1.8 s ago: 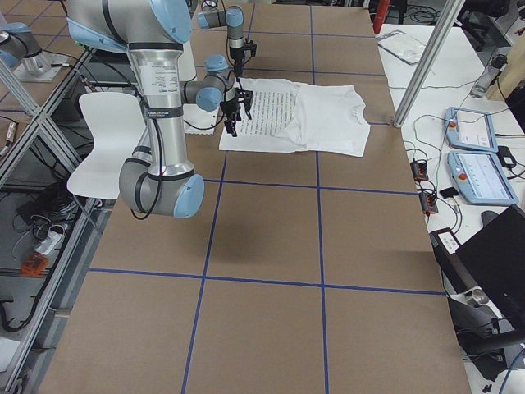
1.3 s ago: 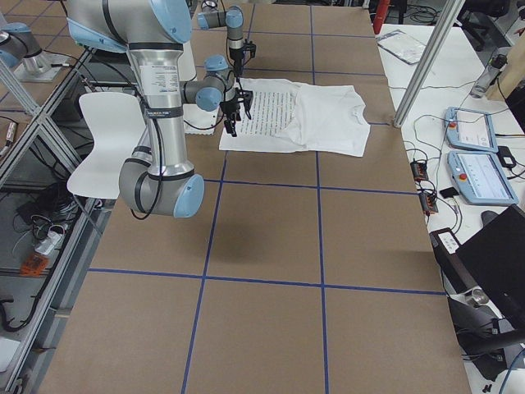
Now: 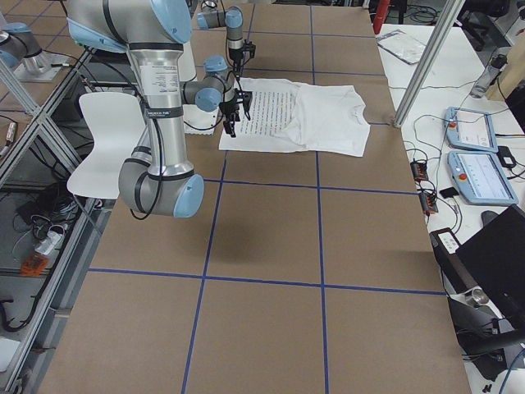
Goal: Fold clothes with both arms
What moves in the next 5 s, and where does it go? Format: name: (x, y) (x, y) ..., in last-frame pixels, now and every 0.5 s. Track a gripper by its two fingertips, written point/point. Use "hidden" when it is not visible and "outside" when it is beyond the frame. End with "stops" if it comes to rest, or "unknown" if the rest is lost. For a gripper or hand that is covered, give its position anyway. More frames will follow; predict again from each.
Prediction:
robot's left gripper: (239, 81)/(239, 81) (237, 80)/(237, 80) (235, 78)/(235, 78) (235, 78)/(235, 78) (235, 78)/(235, 78) (235, 78)/(235, 78) (235, 78)/(235, 78) (235, 78)/(235, 78) (232, 75)/(232, 75) (225, 56)/(225, 56) (237, 44)/(237, 44)
robot's right gripper: (238, 123)/(234, 137) (235, 124)/(230, 138) (230, 130)/(226, 142) (227, 137)/(223, 148) (226, 141)/(222, 151) (224, 142)/(221, 151) (224, 143)/(221, 151) (223, 147)/(223, 147) (227, 138)/(226, 138) (220, 114)/(220, 115) (228, 102)/(228, 102)

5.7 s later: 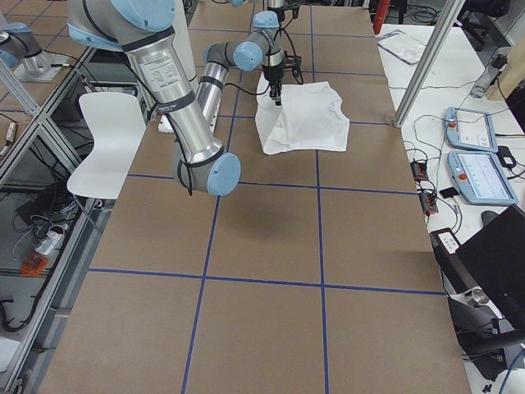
robot's left gripper: (279, 50)/(279, 50) (300, 50)/(300, 51) (316, 62)/(316, 62) (326, 69)/(326, 70) (327, 70)/(327, 71) (326, 66)/(324, 73) (311, 58)/(306, 67) (286, 65)/(283, 73) (280, 74)/(280, 80) (277, 80)/(277, 85) (276, 83)/(276, 86)
robot's right gripper: (279, 104)/(279, 105) (303, 101)/(303, 102) (323, 113)/(323, 114) (333, 128)/(333, 128) (333, 133)/(333, 134) (332, 129)/(331, 137) (328, 124)/(328, 139) stops

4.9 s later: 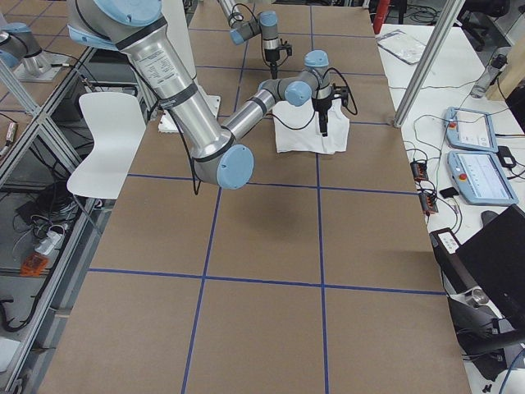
white printed t-shirt: (311, 118) (310, 113) (308, 107) (312, 102) (321, 96) (327, 92) stops
robot's left gripper: (276, 83)/(276, 86) (277, 83)/(277, 83) (293, 68)/(293, 68) (324, 55)/(324, 55) (349, 57)/(349, 58) (348, 49)/(346, 56) (343, 42)/(340, 51) stops
robot's right gripper: (325, 122)/(325, 136) (325, 122)/(325, 136) (320, 117)/(319, 131) (317, 115)/(317, 129) (315, 111)/(315, 126) (309, 104)/(306, 117) (301, 102)/(294, 114) (303, 105)/(295, 116) (302, 107)/(294, 118) (299, 110)/(292, 120) (298, 111)/(292, 119)

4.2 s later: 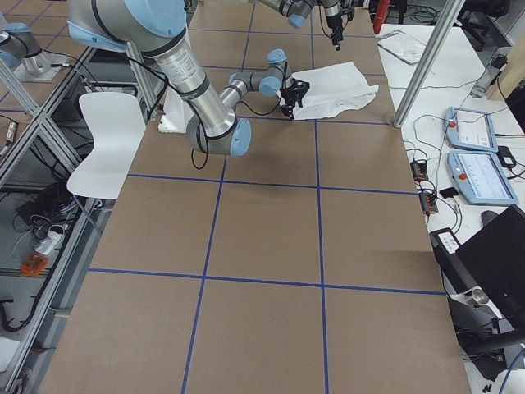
white printed t-shirt: (327, 92) (327, 92) (327, 92) (326, 92) (315, 101) (305, 110) (301, 111) (297, 113) stops
robot's left gripper: (341, 42)/(338, 51) (342, 41)/(338, 50) (341, 41)/(338, 51) (340, 42)/(337, 51) (340, 42)/(337, 51) (340, 43)/(337, 52) (338, 44)/(334, 53) (333, 43)/(330, 51) (328, 42)/(324, 49) stops
robot's right gripper: (301, 108)/(293, 119) (299, 111)/(292, 121) (297, 112)/(293, 117) (295, 113)/(295, 113) (279, 121)/(278, 122) (260, 120)/(259, 121) (255, 120)/(254, 121) (268, 114)/(263, 125) (297, 107)/(292, 118) (312, 107)/(309, 116) (316, 114)/(315, 122)

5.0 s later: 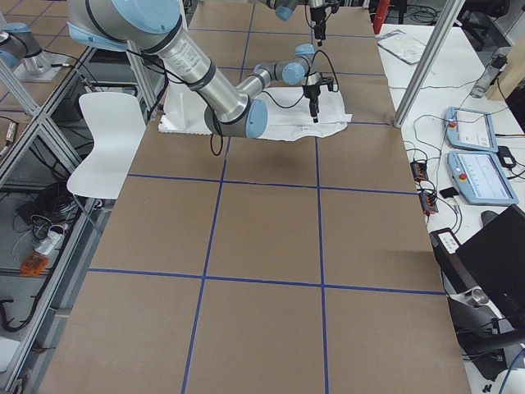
robot's right gripper: (317, 114)/(315, 123) (324, 116)/(324, 126) (328, 115)/(327, 125) (328, 120)/(328, 130) (331, 124)/(332, 133) (328, 139)/(332, 145) (326, 126)/(328, 135) (310, 114)/(309, 124) (298, 115)/(297, 122) (295, 123)/(294, 128) (288, 144)/(291, 146)

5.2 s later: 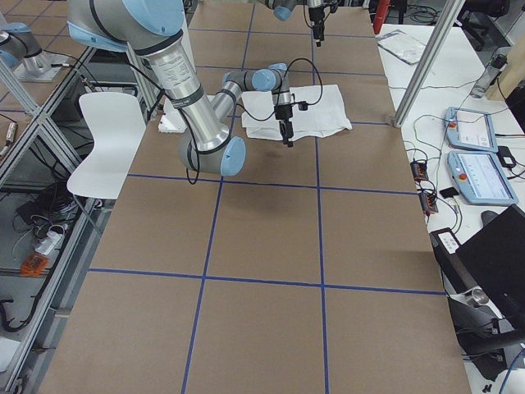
robot's left gripper: (322, 42)/(319, 47) (321, 43)/(318, 48) (313, 46)/(311, 51) (312, 48)/(309, 52) (311, 49)/(308, 53) (310, 50)/(307, 55) (295, 61)/(292, 65) (266, 77)/(266, 81) (251, 87)/(253, 91) (246, 92)/(248, 96) (245, 94)/(246, 98)
robot's right gripper: (286, 145)/(290, 147) (284, 128)/(287, 135) (275, 121)/(276, 131) (266, 118)/(266, 128) (260, 130)/(260, 138) (255, 135)/(257, 142) (259, 123)/(260, 134) (259, 125)/(258, 140) (258, 128)/(256, 145) stops

